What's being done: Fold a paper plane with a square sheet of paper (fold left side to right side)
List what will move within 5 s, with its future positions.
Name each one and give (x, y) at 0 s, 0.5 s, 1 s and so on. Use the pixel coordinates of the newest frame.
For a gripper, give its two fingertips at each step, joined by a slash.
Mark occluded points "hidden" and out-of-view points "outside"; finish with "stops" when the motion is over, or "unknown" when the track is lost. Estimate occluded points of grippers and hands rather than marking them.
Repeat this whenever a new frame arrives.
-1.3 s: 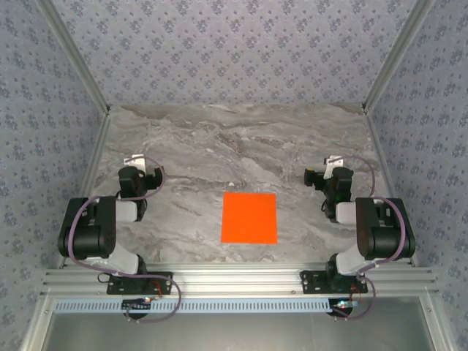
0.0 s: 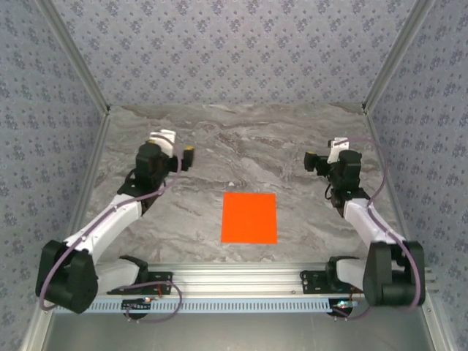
orange paper sheet: (249, 217) (249, 217) (249, 217) (249, 217) (245, 207) (242, 199) (242, 199) (242, 199) (242, 197) (242, 194) (246, 184)
robot's left gripper: (161, 143)/(187, 148) (231, 197)/(252, 211) (238, 202)/(259, 214) (240, 206)/(261, 218) (238, 196)/(260, 206) (235, 183)/(257, 192) (220, 201)/(241, 201) (222, 208)/(242, 206) (223, 210)/(242, 207) (224, 208)/(243, 205) (207, 186)/(222, 180)
robot's right gripper: (309, 153)/(335, 154) (290, 176)/(317, 173) (291, 179)/(318, 175) (290, 180)/(317, 176) (290, 181)/(317, 177) (283, 181)/(308, 178) (262, 177)/(285, 177) (250, 185)/(274, 183) (243, 192)/(267, 188) (242, 196)/(257, 193) (243, 195)/(248, 195)

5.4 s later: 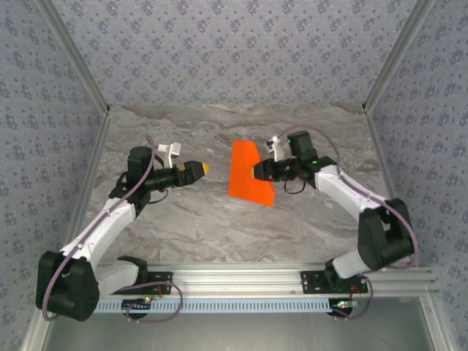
orange paper sheet: (249, 175) (247, 180) (244, 185) (242, 190) (241, 194) (241, 194) (248, 194) stops
robot's left gripper: (197, 172)/(208, 168) (219, 151)/(224, 156) (227, 154)/(227, 154) (225, 189)/(225, 189) (226, 191)/(226, 191) (224, 191)/(228, 190) (237, 185)/(245, 183) (239, 188)/(247, 186) (242, 187)/(246, 186) (239, 188)/(246, 186) (234, 190)/(245, 188)
robot's right gripper: (250, 175)/(253, 175) (248, 163)/(249, 162) (249, 161)/(252, 158) (263, 171)/(276, 170) (258, 185)/(260, 186) (258, 196)/(260, 196) (257, 196)/(259, 196) (255, 185)/(261, 187) (247, 177)/(252, 180) (250, 183)/(251, 183) (256, 188)/(257, 188)

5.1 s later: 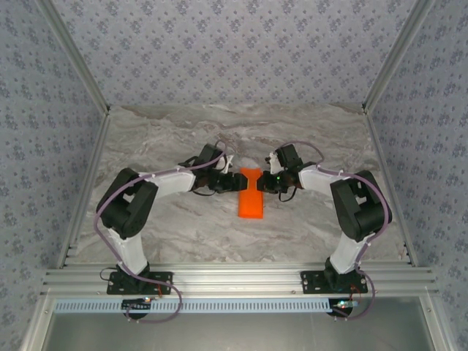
robot's right gripper: (257, 188)/(258, 188) (257, 189)/(259, 189) (268, 179)/(277, 181) (276, 183)/(285, 185) (276, 184)/(285, 186) (275, 185)/(285, 187) (274, 186)/(284, 188) (272, 187)/(282, 189) (268, 190)/(274, 192) (259, 195)/(259, 195) (259, 196)/(260, 196)

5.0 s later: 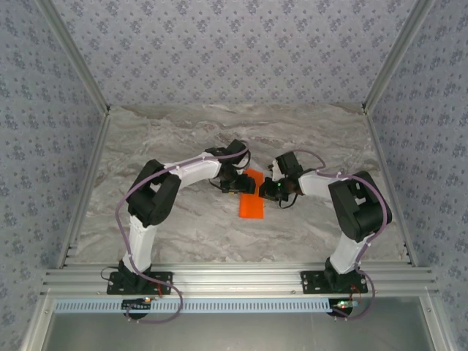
robot's left gripper: (237, 193)/(251, 193) (232, 189)/(246, 189) (253, 186)/(257, 185) (249, 197)/(253, 196) (242, 198)/(246, 197) (246, 190)/(250, 189) (248, 192)/(252, 191) (248, 192)/(253, 192) (249, 193)/(254, 193) (249, 200)/(256, 200) (248, 204)/(255, 204)
robot's right gripper: (259, 196)/(260, 196) (259, 196)/(260, 196) (259, 196)/(260, 196) (259, 196)/(260, 196) (259, 196)/(259, 196) (259, 196)/(259, 196) (258, 196)/(259, 196) (258, 177)/(258, 177) (253, 179)/(253, 179) stops

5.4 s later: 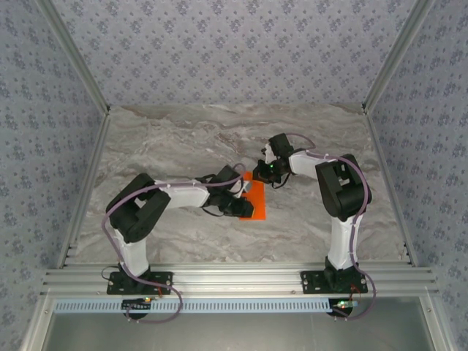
robot's left gripper: (247, 215)/(251, 215) (246, 224)/(250, 224) (248, 202)/(253, 201) (248, 205)/(252, 204) (248, 205)/(252, 204) (251, 195)/(256, 195) (247, 194)/(251, 194) (245, 182)/(249, 181) (241, 170)/(245, 168) (233, 166)/(238, 164) (236, 169)/(241, 168)
robot's right gripper: (253, 180)/(254, 180) (253, 179)/(253, 179) (252, 179)/(253, 179) (255, 171)/(257, 171) (261, 210)/(261, 210) (261, 212)/(261, 212) (261, 212)/(262, 212) (262, 212)/(262, 212) (262, 212)/(262, 212) (263, 211)/(265, 211) (267, 193)/(273, 194)

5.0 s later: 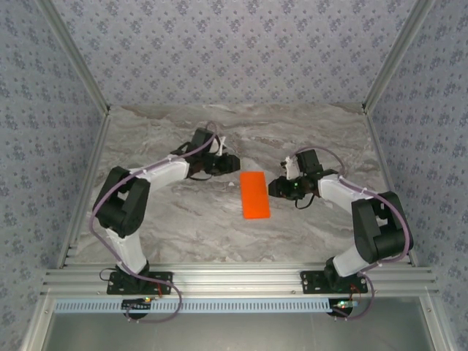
robot's left gripper: (235, 169)/(240, 167) (244, 185)/(248, 183) (242, 187)/(247, 185) (242, 187)/(246, 185) (235, 178)/(244, 177) (240, 202)/(253, 209) (253, 211)/(265, 221) (255, 207)/(268, 218) (258, 210)/(264, 216) (262, 212)/(262, 212) (260, 209)/(260, 209)
robot's right gripper: (267, 193)/(273, 194) (266, 193)/(274, 195) (264, 197)/(272, 201) (259, 196)/(265, 199) (259, 191)/(261, 192) (260, 191)/(261, 192) (259, 193)/(260, 193) (259, 192)/(259, 193) (259, 192)/(259, 192) (259, 193)/(260, 193) (261, 179)/(267, 183)

